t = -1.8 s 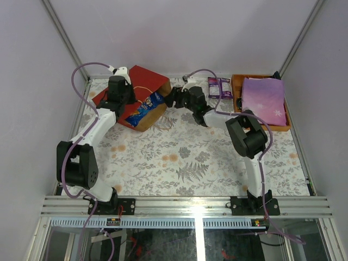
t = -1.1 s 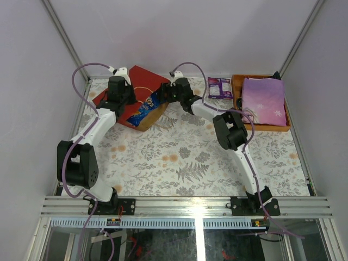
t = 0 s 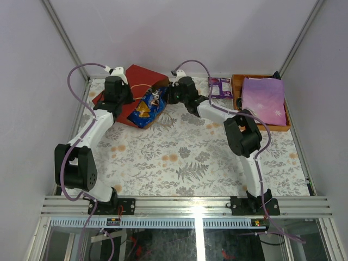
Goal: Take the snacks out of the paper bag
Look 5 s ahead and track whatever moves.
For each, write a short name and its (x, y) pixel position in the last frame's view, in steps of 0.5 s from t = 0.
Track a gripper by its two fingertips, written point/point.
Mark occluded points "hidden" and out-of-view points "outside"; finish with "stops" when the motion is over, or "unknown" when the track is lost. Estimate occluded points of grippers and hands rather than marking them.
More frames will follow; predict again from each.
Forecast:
blue Doritos bag: (147, 107) (149, 110) (175, 124) (188, 126) (188, 126) (189, 127) (190, 129) (191, 130) (190, 128) (185, 125) (180, 123)
robot's left gripper: (132, 94)/(132, 94) (126, 95)/(126, 95) stops
robot's right gripper: (162, 97)/(162, 97) (166, 100)/(166, 100) (195, 113)/(195, 113) (206, 94)/(218, 100) (177, 91)/(193, 94) (193, 135)/(209, 135) (199, 127)/(214, 131) (189, 122)/(204, 125) (181, 122)/(197, 119) (166, 125)/(179, 117) (171, 124)/(185, 116)

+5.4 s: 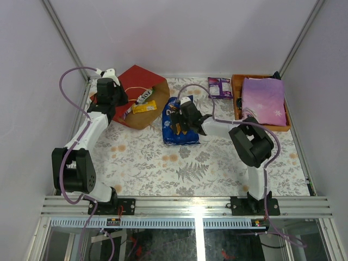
blue Doritos bag: (180, 121) (184, 114) (191, 101) stops
yellow snack bar: (144, 107) (144, 107) (144, 107) (144, 107) (144, 107) (144, 108) (144, 109) (143, 109) (141, 110) (156, 115) (182, 125)
robot's right gripper: (174, 129)/(189, 124) (179, 120)/(195, 118) (185, 105)/(200, 104) (181, 102)/(197, 101) (144, 113)/(154, 108) (143, 111)/(154, 106) (146, 112)/(158, 107) (148, 111)/(156, 107) (152, 109)/(152, 109) (163, 104)/(163, 104) (205, 77)/(205, 77)

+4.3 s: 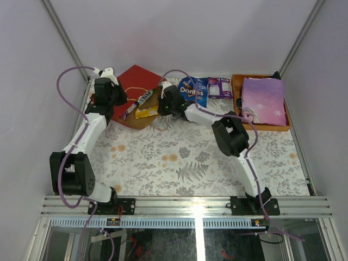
yellow snack bar: (147, 112) (173, 122) (195, 130) (195, 130) (195, 130) (195, 130) (194, 131) (206, 127) (217, 121) (222, 113) (222, 108)
robot's left gripper: (124, 95)/(126, 95) (123, 95)/(125, 95) (124, 86)/(126, 85) (127, 85)/(129, 84) (139, 87)/(141, 86) (137, 88)/(139, 87) (138, 89)/(140, 88) (135, 92)/(137, 91) (134, 93)/(137, 92) stops
robot's right gripper: (159, 111)/(159, 111) (188, 83)/(188, 83) (207, 62)/(213, 64) (213, 116)/(225, 120) (206, 129)/(217, 132) (202, 130)/(210, 132) (203, 130)/(203, 130) (213, 127)/(213, 127) (228, 122)/(228, 122) (224, 104)/(224, 104) (210, 92)/(226, 97)

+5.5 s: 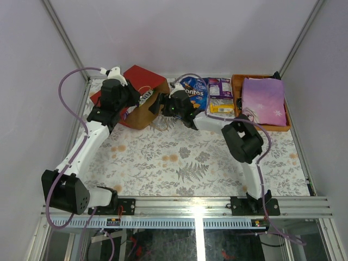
red paper bag: (133, 97) (133, 97) (133, 97) (132, 97) (132, 97) (132, 98) (136, 100) (140, 103) stops
purple candy packet: (127, 110) (127, 110) (127, 110) (127, 110) hidden hidden hidden (142, 118) (142, 118) hidden (147, 122)
green Fox's candy packet: (143, 96) (143, 96) hidden hidden hidden (144, 96) (149, 99) (154, 102) (155, 104) stops
robot's left gripper: (138, 94)/(140, 93) (145, 94)/(147, 94) (148, 95)/(150, 95) (141, 96)/(155, 94) (134, 96)/(148, 96) (141, 97)/(141, 97) (143, 93)/(143, 93) (147, 93)/(147, 93) (152, 97)/(152, 97) stops
robot's right gripper: (149, 108)/(161, 109) (127, 107)/(138, 110) (124, 113)/(135, 117) (136, 116)/(147, 121) (137, 111)/(147, 116) (135, 111)/(145, 116) (136, 113)/(143, 120) (139, 117)/(146, 124) (135, 115)/(143, 121) (136, 117)/(142, 122) (143, 122)/(143, 122)

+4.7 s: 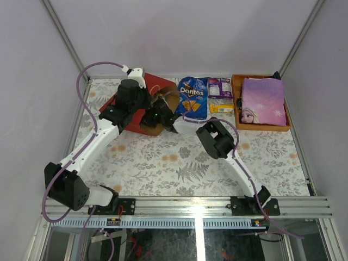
yellow snack bar: (222, 108) (222, 108) (222, 108) (222, 108) (222, 108) (222, 108) (222, 107) (221, 104) (221, 101) stops
purple candy packet: hidden (147, 122) (181, 125) (217, 125) (216, 130) (216, 130) (216, 126) (217, 118) (221, 114) stops
robot's left gripper: (152, 97)/(152, 97) (147, 96)/(147, 96) (145, 97)/(145, 97) (144, 97)/(144, 97) (144, 97)/(144, 97) (144, 97)/(144, 97) (144, 97)/(144, 97) (144, 97)/(144, 97) (144, 97)/(144, 97) (145, 98)/(145, 98) (146, 99)/(146, 99)
robot's right gripper: (139, 121)/(139, 121) (151, 122)/(151, 122) (195, 123)/(195, 123) (224, 121)/(224, 121) (218, 129)/(228, 136) (220, 125)/(223, 127) (215, 130)/(217, 131) (213, 117)/(215, 118) (215, 108)/(219, 110) (158, 112)/(167, 114) (157, 117)/(167, 121)

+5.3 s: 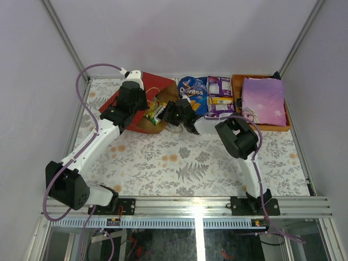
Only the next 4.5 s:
green Fox's candy packet: (157, 110) (156, 111) (156, 110) (162, 101) (176, 108) (209, 125) (220, 126) (218, 130) (238, 134) (255, 139)
robot's right gripper: (158, 116)/(166, 119) (160, 116)/(161, 117) (162, 114)/(162, 114) (164, 100)/(164, 100) (177, 107)/(177, 107) (214, 122)/(214, 122) (222, 126)/(222, 126) (217, 133)/(217, 133) (245, 135)/(245, 135) (261, 137)/(261, 137)

